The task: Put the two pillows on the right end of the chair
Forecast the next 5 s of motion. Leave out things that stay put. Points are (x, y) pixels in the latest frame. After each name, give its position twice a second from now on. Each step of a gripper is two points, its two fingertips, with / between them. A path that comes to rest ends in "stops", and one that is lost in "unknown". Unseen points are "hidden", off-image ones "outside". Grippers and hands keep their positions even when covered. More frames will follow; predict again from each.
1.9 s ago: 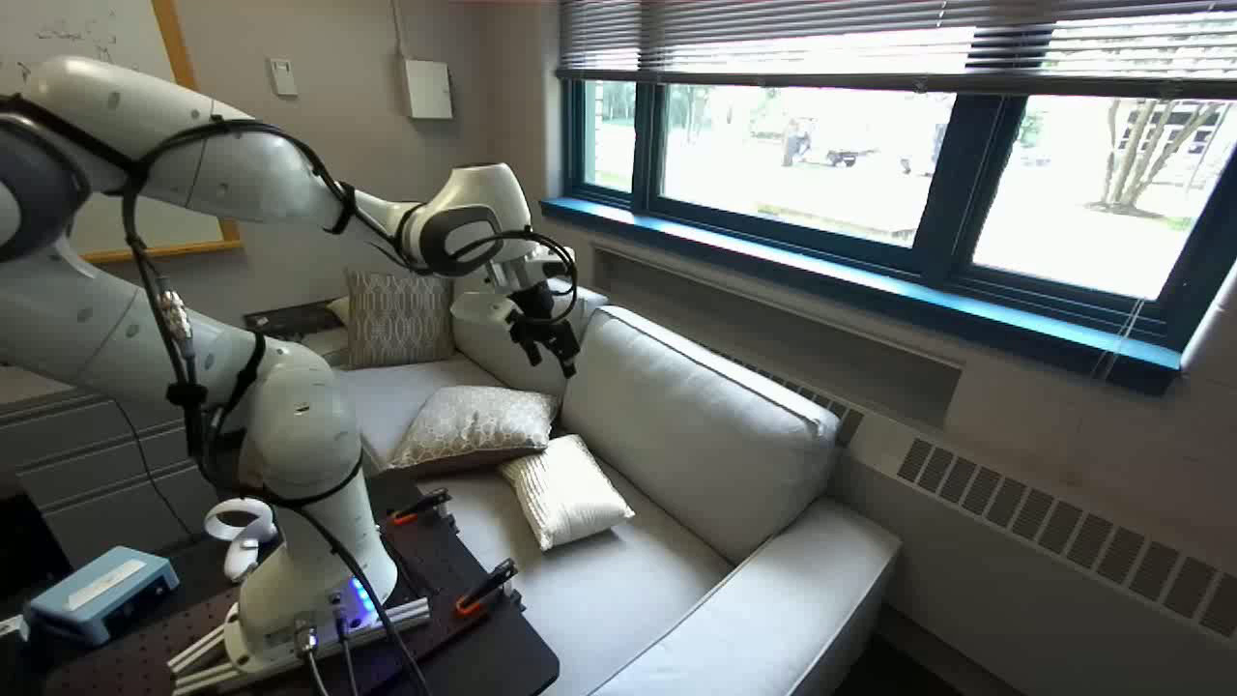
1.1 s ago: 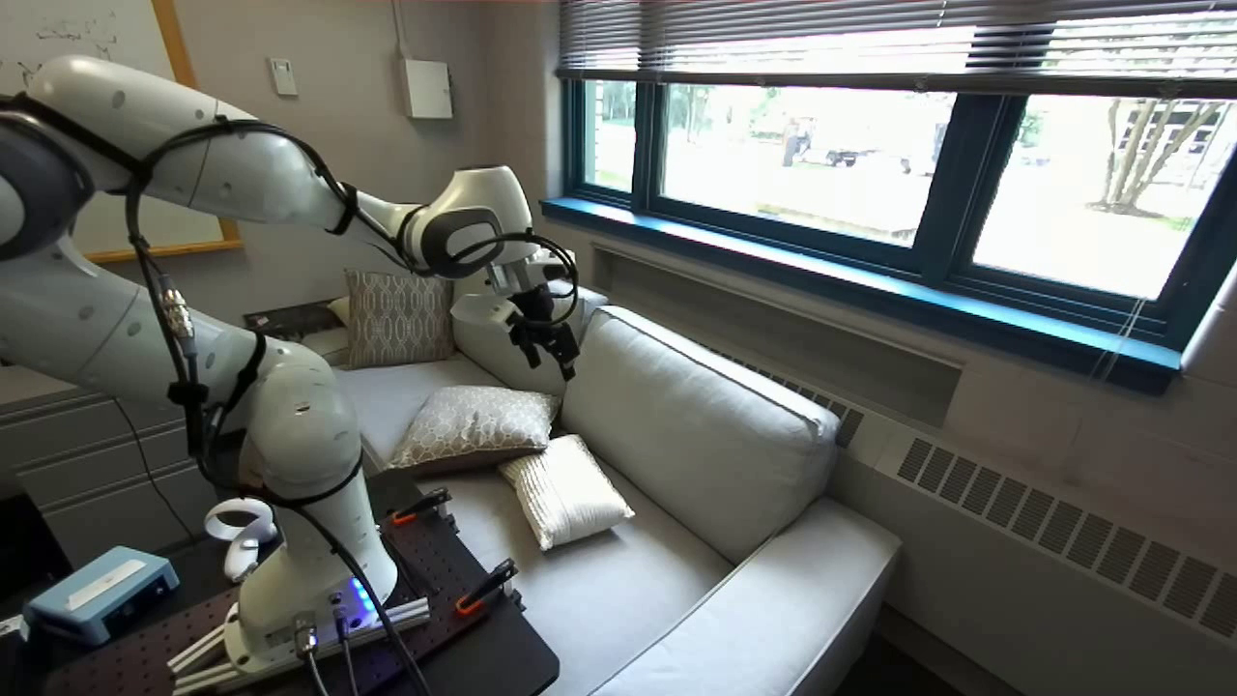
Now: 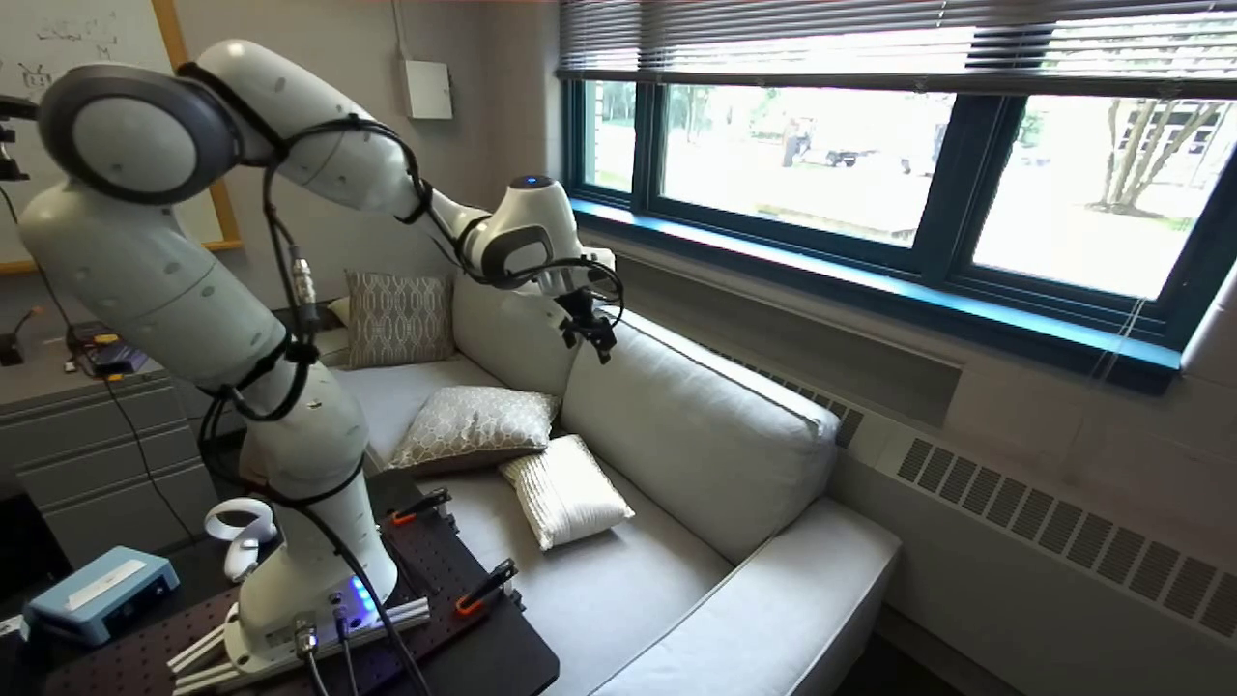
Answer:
gripper: (606, 361)/(574, 347) (625, 383)/(597, 363) (652, 417)/(625, 396) (661, 439)/(634, 419) (661, 437)/(634, 417) (651, 444)/(625, 423) (635, 478)/(613, 453) (614, 496)/(597, 468) (605, 513)/(594, 481) (594, 518)/(588, 485) (581, 525)/(573, 496)

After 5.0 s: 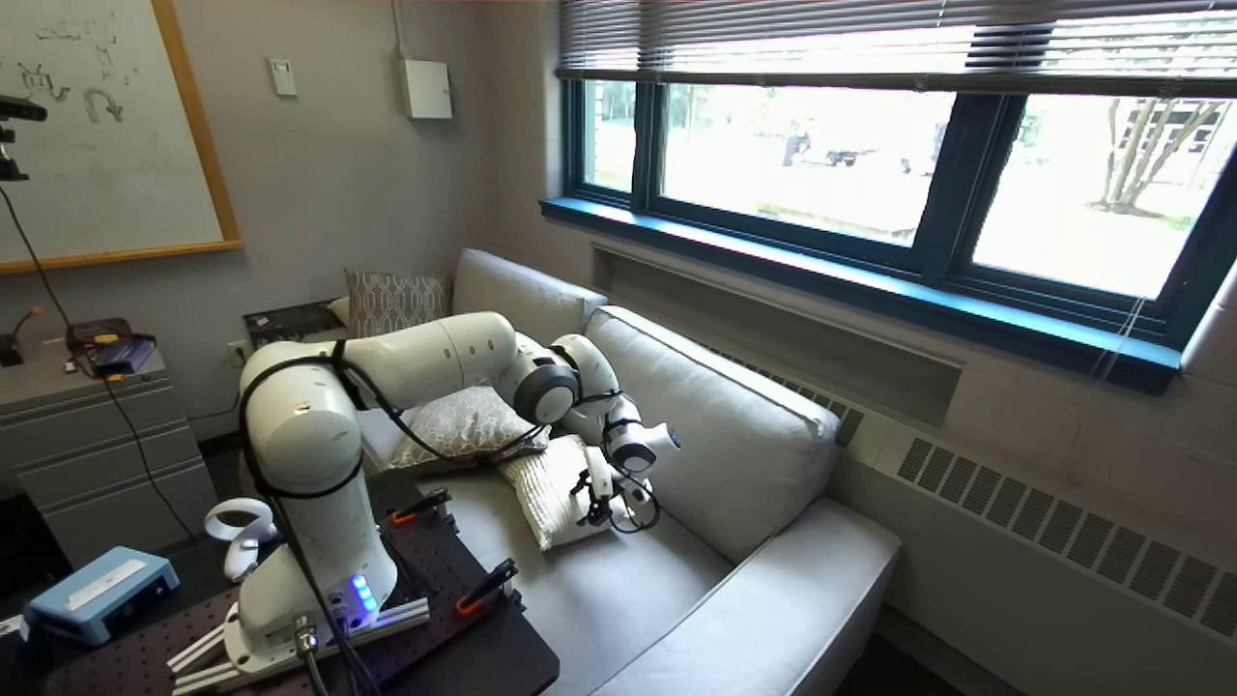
small white ribbed pillow: (564, 491) (564, 491) (564, 491) (567, 489) (579, 490) (615, 513) (651, 526) (679, 532) (688, 555) (644, 549) (630, 567)
gripper: (581, 525)/(573, 496) (568, 516)/(562, 492) (565, 505)/(563, 497) (569, 499)/(569, 498) (605, 495)/(604, 494) (660, 518)/(660, 517) (691, 518)/(690, 518) (693, 504)/(692, 504) (693, 530)/(693, 529) (625, 538)/(625, 537) (552, 546)/(555, 539)

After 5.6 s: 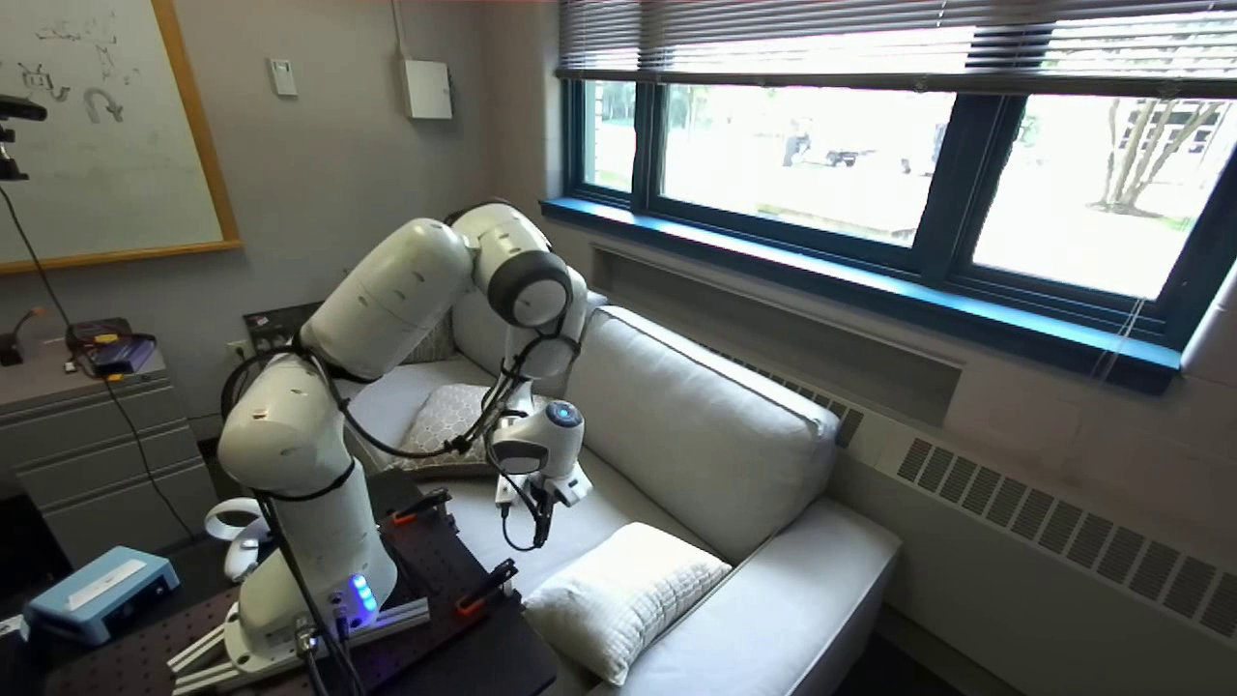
gripper: (539, 539)/(542, 509) (583, 550)/(574, 520) (687, 504)/(658, 483) (703, 490)/(670, 468) (668, 525)/(641, 498) (646, 558)/(625, 527) (684, 574)/(662, 540) (703, 578)/(678, 544) (670, 585)/(648, 551) (654, 578)/(640, 558) (662, 553)/(661, 551)

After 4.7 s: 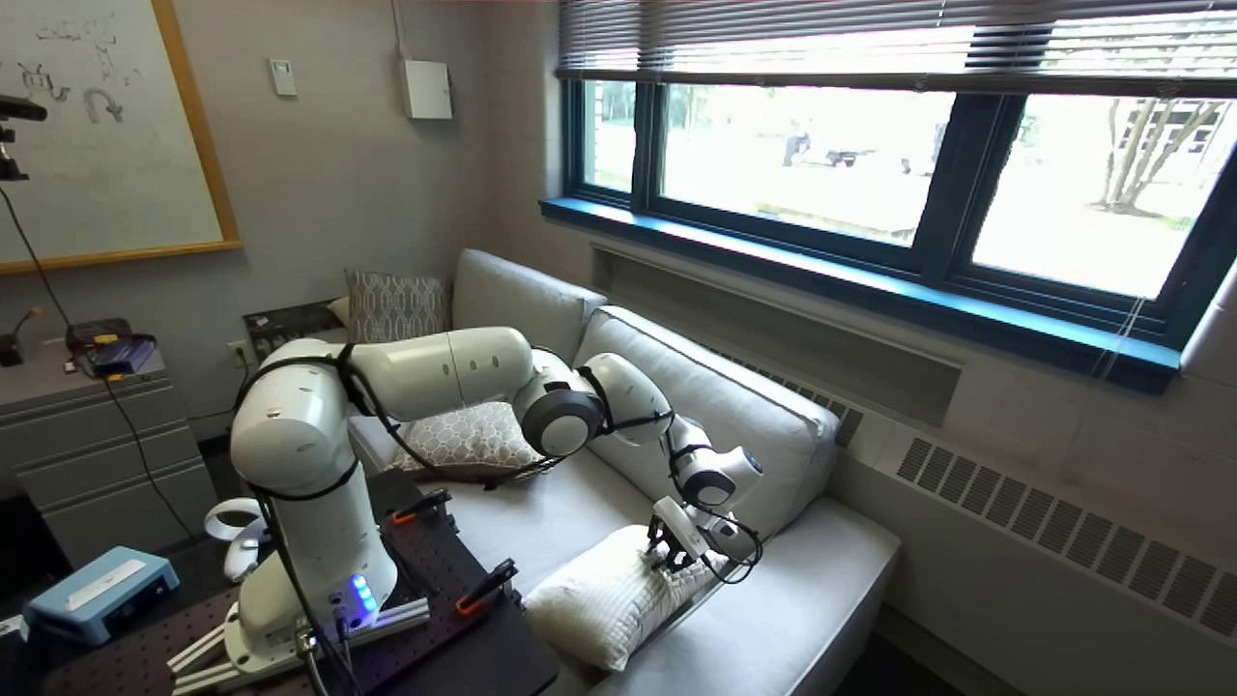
small white ribbed pillow: (622, 594) (627, 591) (630, 593) (630, 594) (629, 594) (626, 596) (624, 596) (625, 592) (633, 585) (651, 577) (677, 569)
gripper: (655, 571)/(646, 559) (676, 526)/(674, 524) (703, 480)/(702, 479) (695, 515)/(680, 499) (669, 570)/(646, 540) (666, 595)/(642, 563) (668, 611)/(645, 576) (653, 591)/(641, 575) (653, 575)/(652, 573) (684, 548)/(682, 546) (704, 534)/(703, 532)

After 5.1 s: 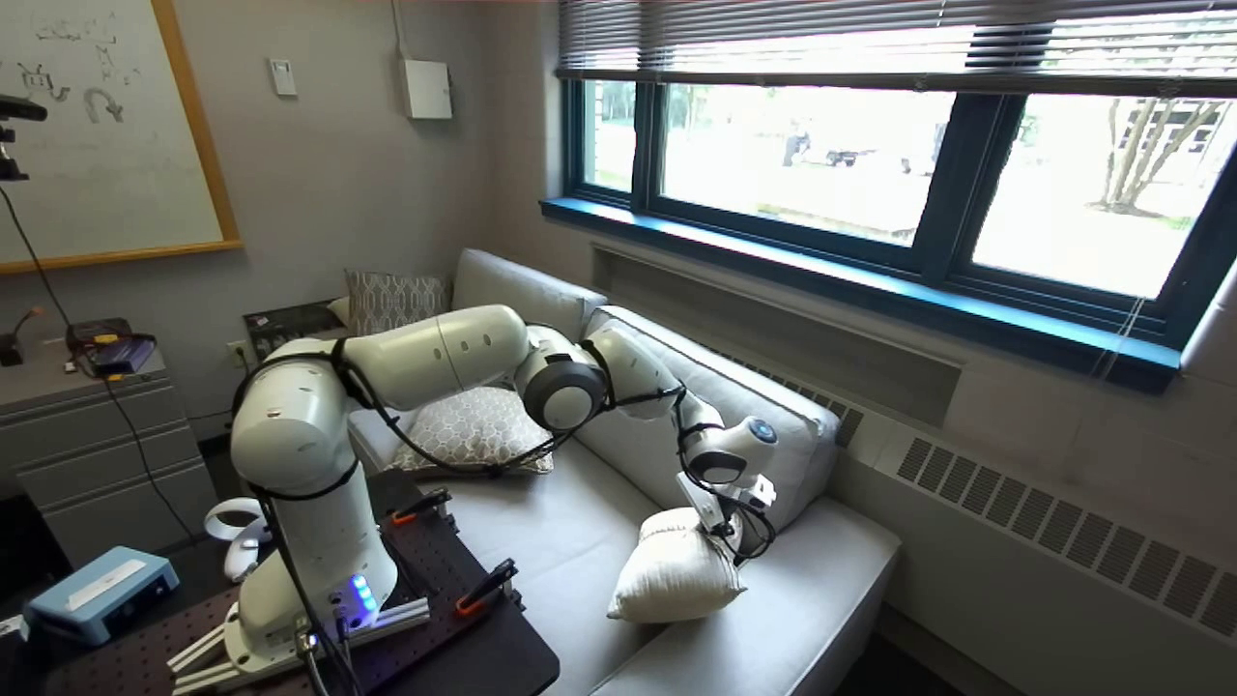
small white ribbed pillow: (680, 568) (669, 575) (658, 578) (650, 575) (644, 572) (642, 566) (649, 557) (670, 551) (684, 549) (685, 546) (665, 558)
gripper: (704, 535)/(702, 533) (686, 550)/(686, 547) (669, 551)/(669, 548) (635, 550)/(636, 548) (623, 551)/(624, 549) (632, 551)/(633, 548) (649, 529)/(649, 526) (665, 524)/(665, 522) (680, 523)/(680, 521) (687, 509)/(686, 507) (670, 525)/(669, 523)

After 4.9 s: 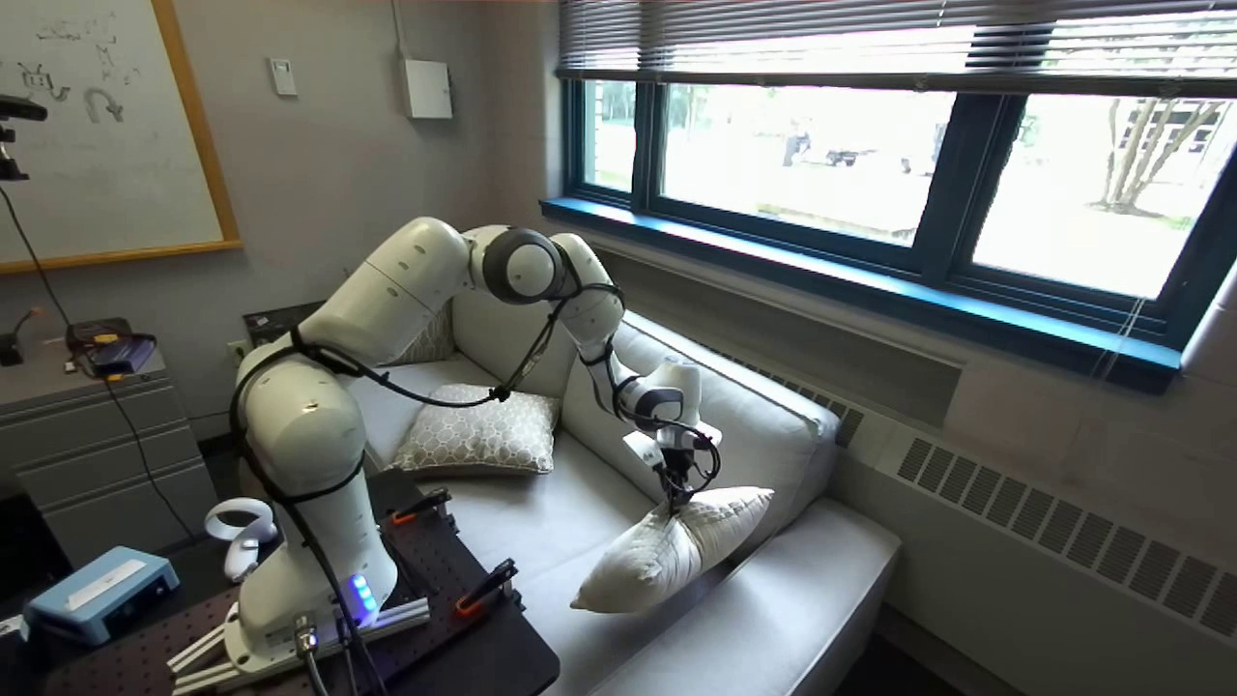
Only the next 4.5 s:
small white ribbed pillow: (673, 549) (659, 575) stops
gripper: (676, 515)/(675, 514) (662, 546)/(661, 545) (674, 550)/(664, 538) (688, 534)/(670, 513) (666, 455)/(645, 436) (626, 414)/(605, 395) (614, 459)/(593, 437) (576, 480)/(564, 453) (549, 478)/(546, 449) (531, 476)/(531, 448)

